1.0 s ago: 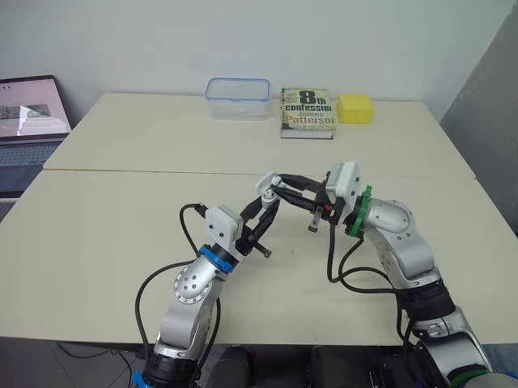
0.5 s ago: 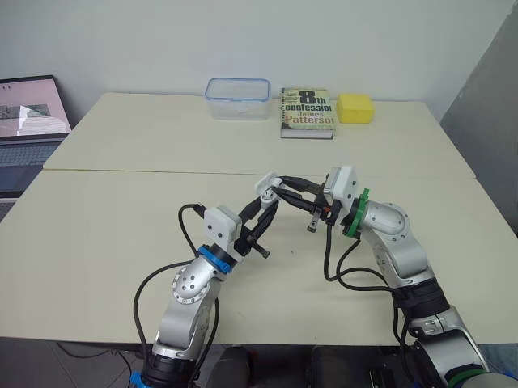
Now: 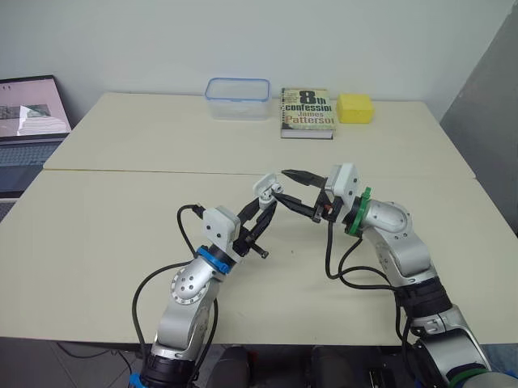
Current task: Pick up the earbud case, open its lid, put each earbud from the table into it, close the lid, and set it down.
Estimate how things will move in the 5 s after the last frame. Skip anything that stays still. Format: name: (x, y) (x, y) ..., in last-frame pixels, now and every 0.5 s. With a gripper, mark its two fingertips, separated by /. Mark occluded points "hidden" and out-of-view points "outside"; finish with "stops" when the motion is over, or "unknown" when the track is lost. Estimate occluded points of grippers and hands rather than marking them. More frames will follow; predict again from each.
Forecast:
white earbud case: (268, 191) (284, 200) (301, 209) (317, 222) (327, 239) (326, 246) (327, 245) (327, 243) (324, 239) (311, 222) (296, 226)
white earbud: (276, 188) (293, 197) (310, 207) (326, 222) (336, 241) (335, 250) (336, 249) (337, 247) hidden hidden hidden
white earbud: (267, 195) (282, 202) (297, 210) (311, 222) (320, 240) (318, 248) (320, 248) (321, 247) hidden hidden hidden
left gripper: (264, 196)/(277, 202) (279, 204)/(291, 212) (295, 213)/(305, 223) (310, 225)/(318, 237) (319, 241)/(326, 255) (318, 247)/(325, 263) (319, 246)/(326, 262) (320, 245)/(327, 259) (317, 239)/(325, 250) (308, 222)/(314, 227) (287, 227)/(294, 236)
right gripper: (281, 171)/(272, 193) (308, 157)/(297, 186) (335, 142)/(322, 180) (346, 154)/(337, 181) (331, 199)/(331, 202) (329, 225)/(329, 228) (325, 226)/(326, 230) (325, 223)/(326, 226) (325, 220)/(326, 222) (335, 216)/(335, 219) (341, 221)/(341, 229)

